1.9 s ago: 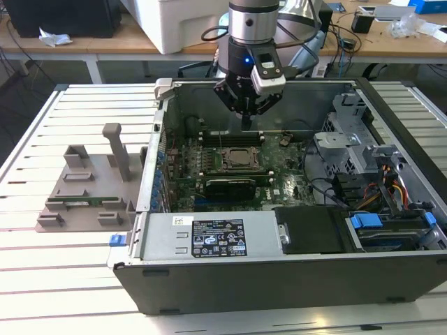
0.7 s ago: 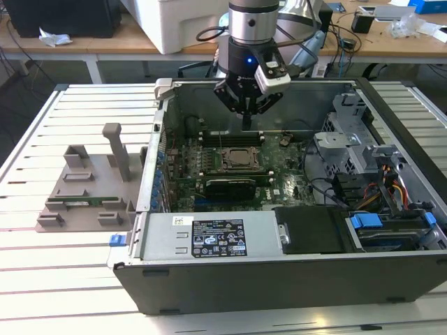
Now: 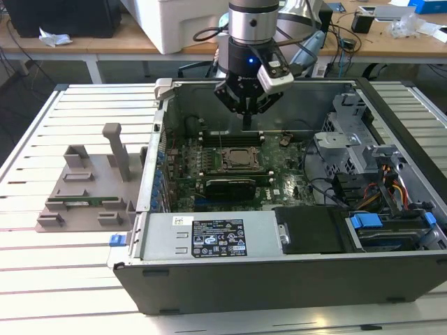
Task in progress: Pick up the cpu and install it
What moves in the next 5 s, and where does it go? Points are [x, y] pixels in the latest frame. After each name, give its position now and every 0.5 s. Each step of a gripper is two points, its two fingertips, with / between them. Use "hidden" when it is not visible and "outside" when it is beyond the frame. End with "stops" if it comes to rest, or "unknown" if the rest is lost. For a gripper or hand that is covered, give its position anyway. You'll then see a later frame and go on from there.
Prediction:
gripper: [246, 128]/[246, 128] [246, 128]/[246, 128] [247, 128]/[246, 128] [246, 127]/[246, 127] [246, 126]/[246, 126] [243, 126]/[242, 127] [231, 127]/[231, 127] [221, 125]/[221, 125] [214, 121]/[214, 121] [213, 125]/[213, 125] [220, 127]/[219, 127]

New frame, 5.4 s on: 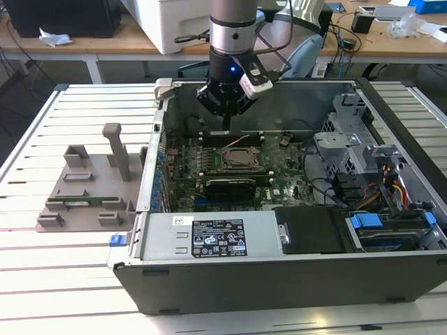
gripper: [226, 128]/[225, 128] [226, 128]/[225, 128] [226, 131]/[225, 131] [228, 136]/[228, 136] [229, 140]/[229, 140] [231, 142]/[230, 142] [233, 143]/[233, 143] [236, 144]/[235, 144] [239, 145]/[239, 145] [242, 146]/[242, 146] [243, 147]/[243, 147]

